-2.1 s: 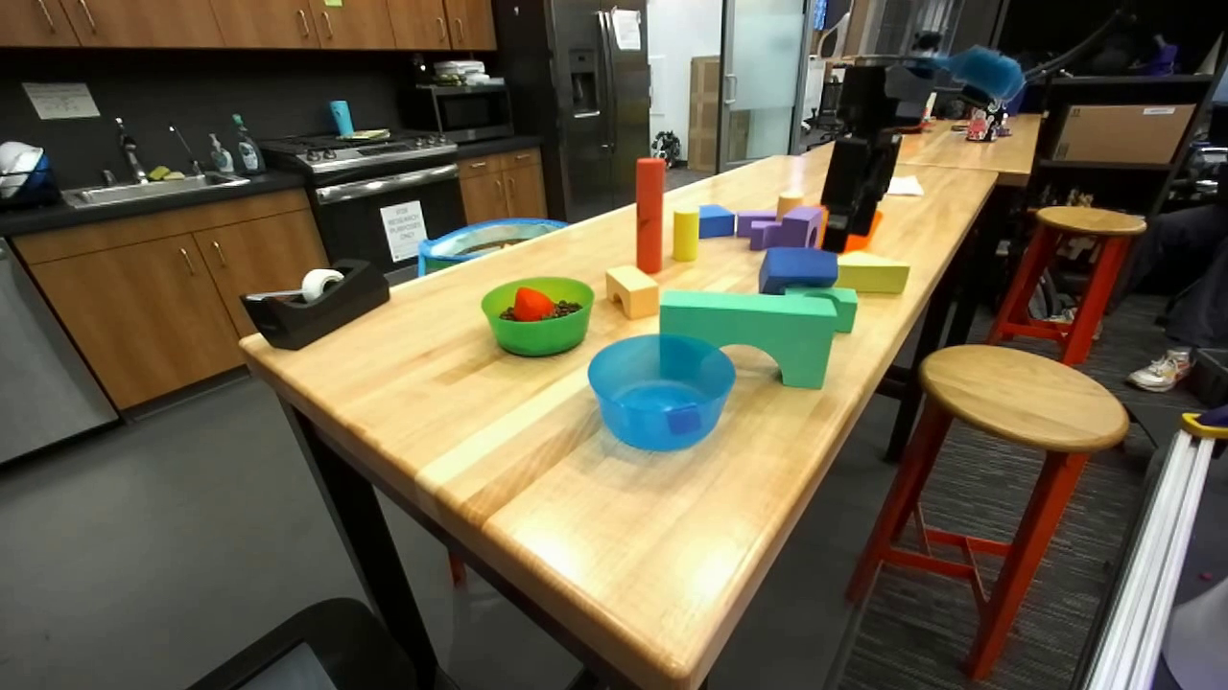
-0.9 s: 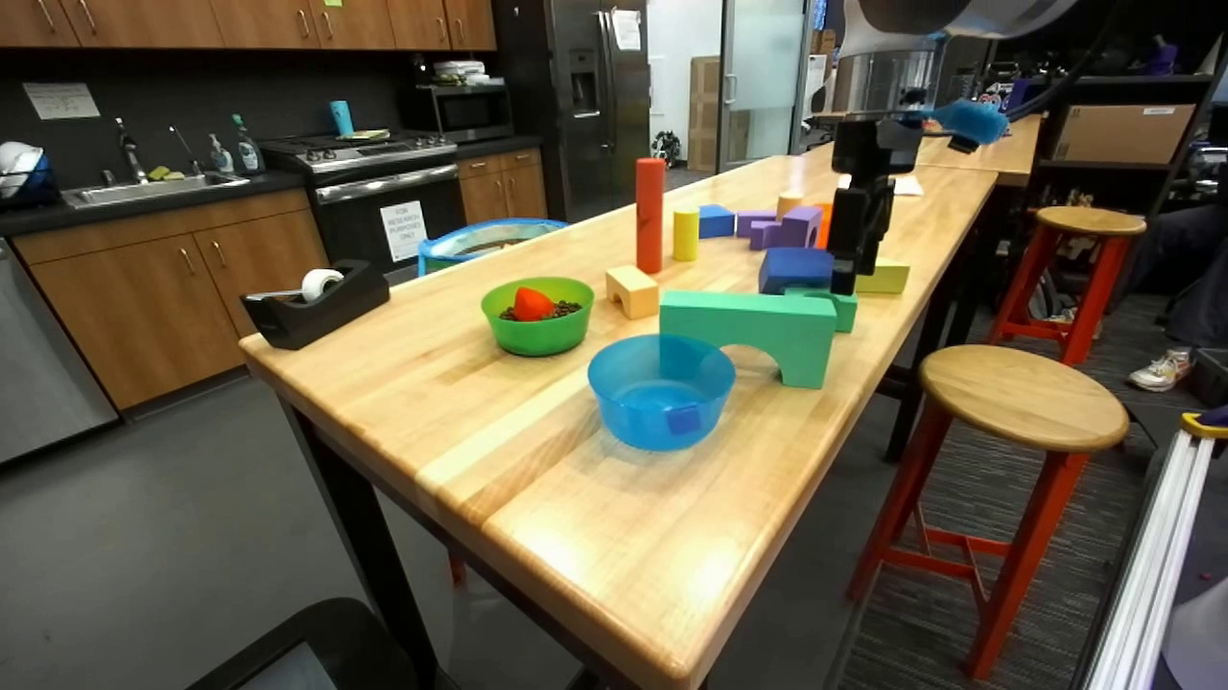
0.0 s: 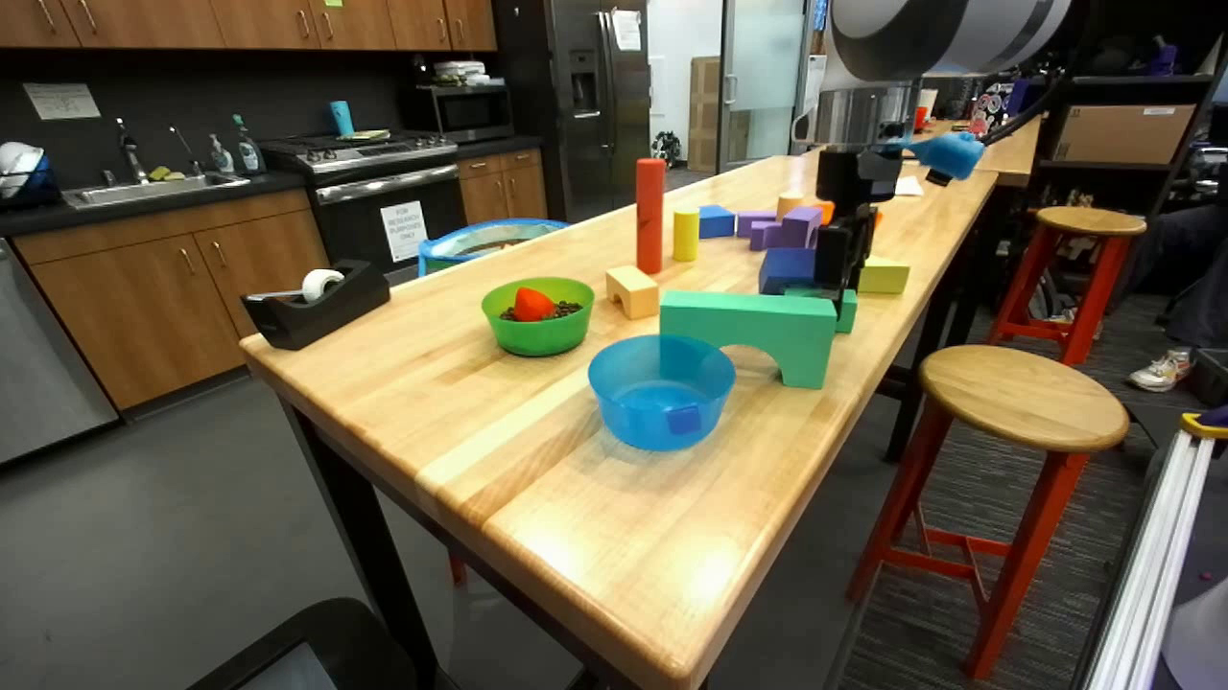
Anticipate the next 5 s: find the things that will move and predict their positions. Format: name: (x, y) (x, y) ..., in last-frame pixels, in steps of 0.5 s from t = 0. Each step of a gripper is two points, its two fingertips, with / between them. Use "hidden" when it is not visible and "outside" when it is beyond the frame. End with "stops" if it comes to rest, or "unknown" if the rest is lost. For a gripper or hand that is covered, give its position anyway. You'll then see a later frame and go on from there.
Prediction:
small green notched block: (821, 310) (817, 309) (817, 309) (844, 315) (863, 305) (864, 274) (867, 259) (888, 269) (896, 282) (861, 286) (822, 283)
blue block with round hole: (798, 276) (794, 274) (794, 274) (798, 284) (796, 288) (791, 285) (792, 284) (792, 284) (792, 284) (778, 283) (751, 280)
gripper: (845, 301)/(829, 320) (839, 310)/(831, 320) (839, 310)/(832, 321) (853, 313)/(849, 327) (887, 312)/(885, 325) (887, 269)/(881, 281) (888, 258)/(881, 270) (916, 268)/(909, 279) (925, 283)/(920, 296) (886, 282)/(881, 296) (838, 284)/(830, 297)

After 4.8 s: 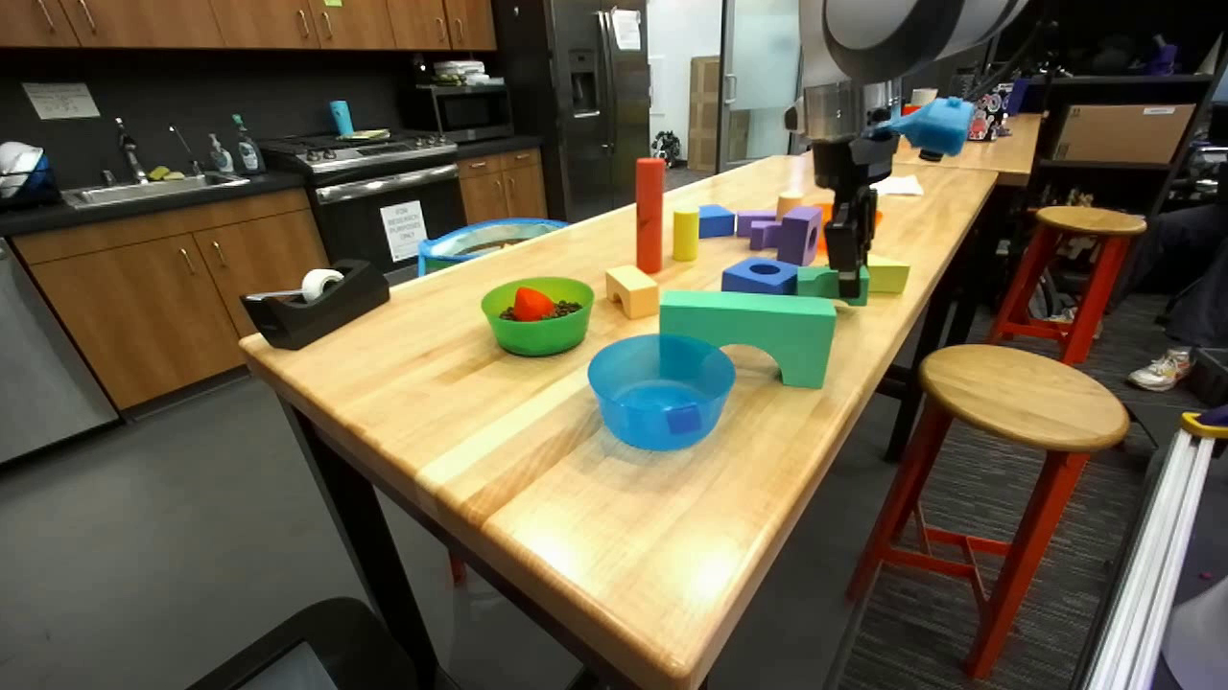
small green notched block: (833, 286) (807, 278) (826, 275) (854, 284) stops
blue block with round hole: (760, 282) (737, 277) stops
gripper: (858, 283)/(851, 297) (820, 277)/(812, 290) (849, 275)/(840, 287) (883, 271)/(872, 286) (879, 249)/(862, 274) (845, 216)/(830, 242) (804, 193)/(789, 217) (767, 164)/(750, 187) (762, 163)/(743, 185) (745, 169)/(724, 195) (713, 179)/(690, 203)

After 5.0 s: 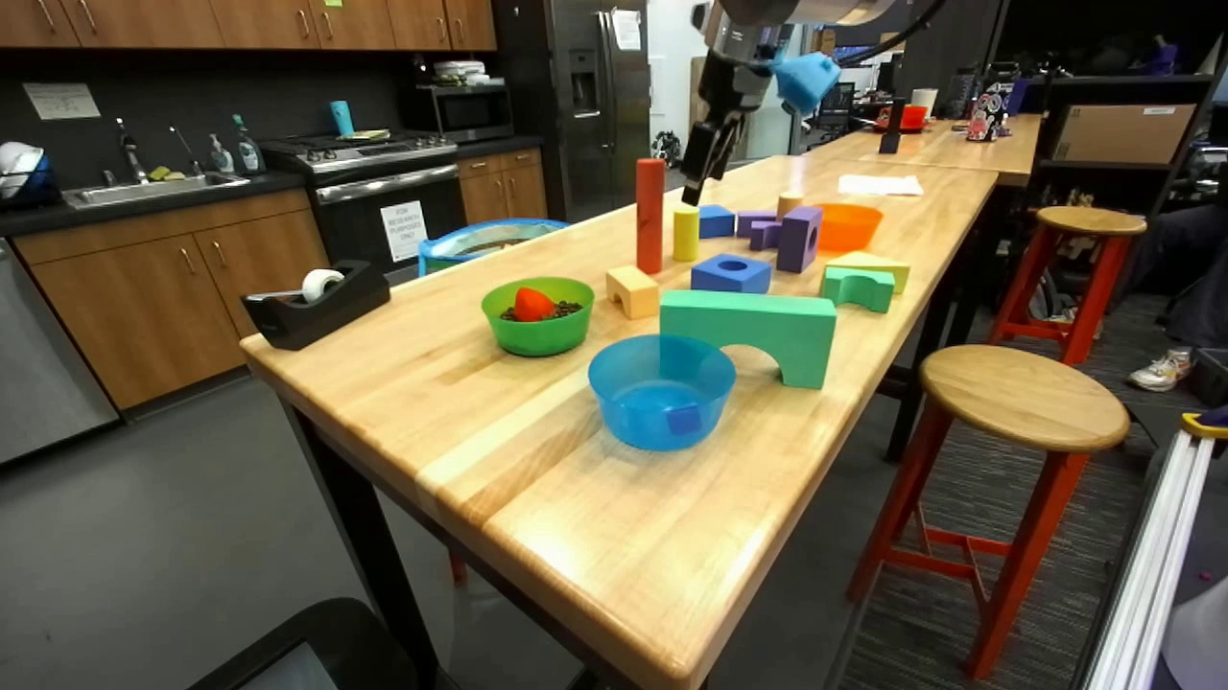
gripper: (713, 179)/(690, 203) (702, 178)/(678, 201) (710, 183)/(688, 205) (694, 181)/(672, 203) (682, 159)/(662, 184) (675, 158)/(654, 185) (672, 149)/(649, 177) (668, 147)/(642, 172) (668, 151)/(641, 175) (668, 157)/(640, 180) (665, 167)/(641, 185)

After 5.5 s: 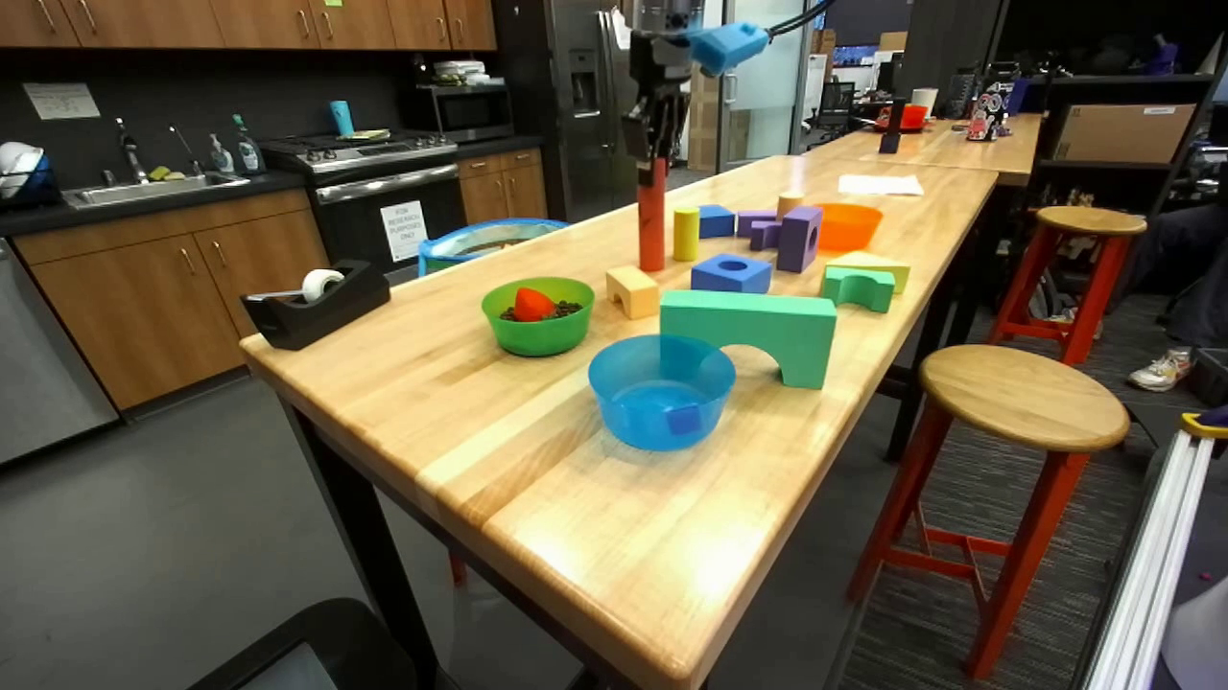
tall red cylinder: (650, 215) (656, 196) (671, 167) (713, 152) (744, 158) (763, 184) (758, 189) (748, 202) (741, 205) stops
gripper: (659, 175)/(647, 184) (664, 168)/(651, 177) (680, 122)/(668, 130) (724, 105)/(715, 114) (758, 101)/(751, 110) (774, 136)/(768, 146) (766, 140)/(760, 151) (757, 156)/(751, 166) (748, 157)/(742, 167) stops

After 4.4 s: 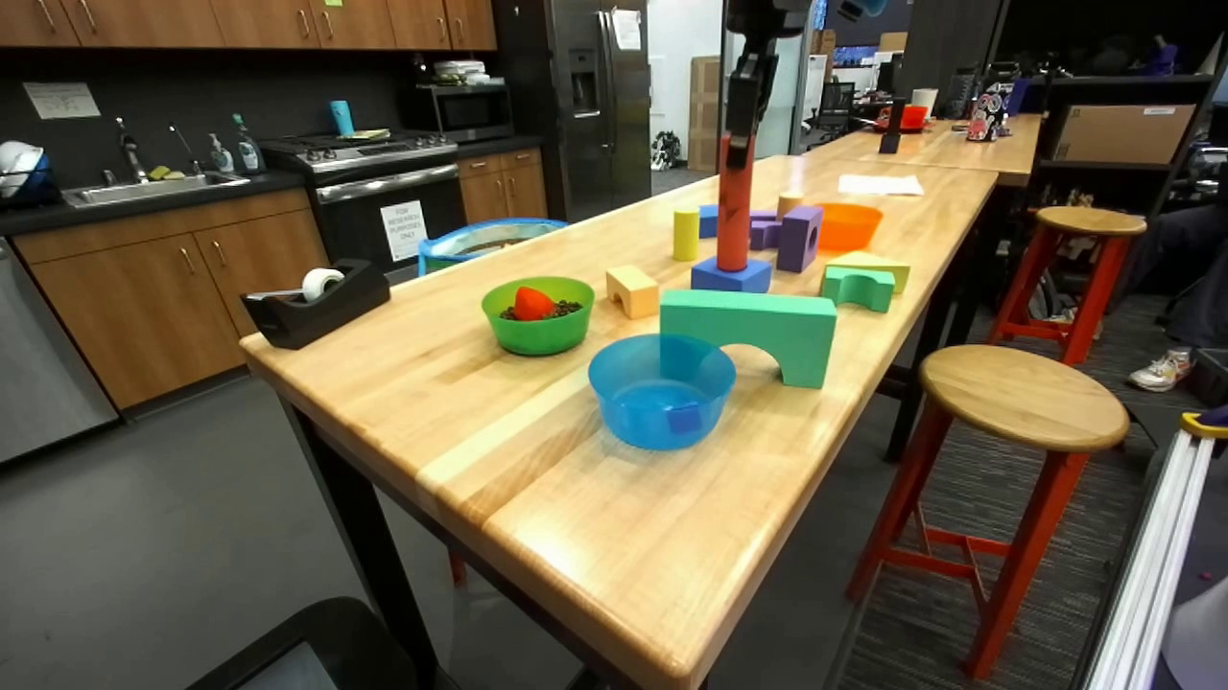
gripper: (742, 157)/(736, 167) (740, 157)/(733, 167) (738, 157)/(732, 167) (741, 156)/(734, 166) (743, 158)/(737, 168) (743, 167)/(736, 176) (755, 173)/(748, 183) (760, 172)/(752, 184) (758, 187)/(752, 198) (756, 203)/(750, 214) (754, 204)/(749, 215)

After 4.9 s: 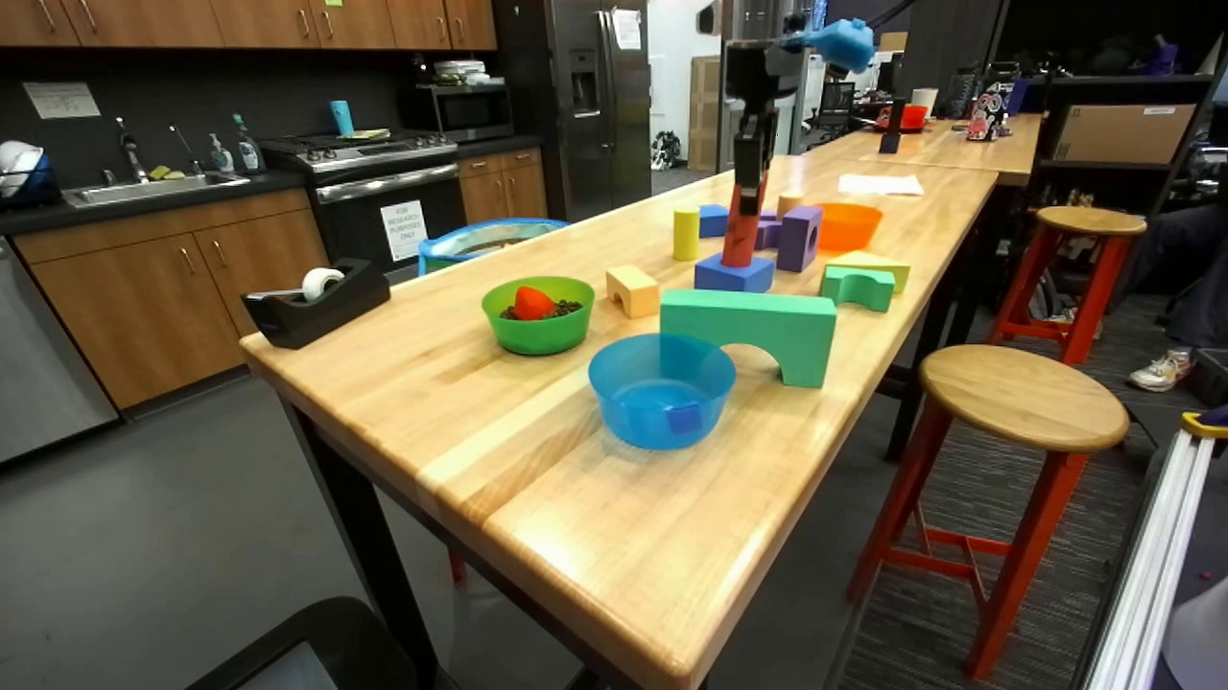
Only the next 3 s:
gripper: (754, 204)/(749, 215) (760, 221)/(753, 238) (759, 209)/(750, 237) (750, 197)/(742, 227) (746, 125)/(741, 160) (750, 35)/(747, 76) (776, 16)/(778, 58)

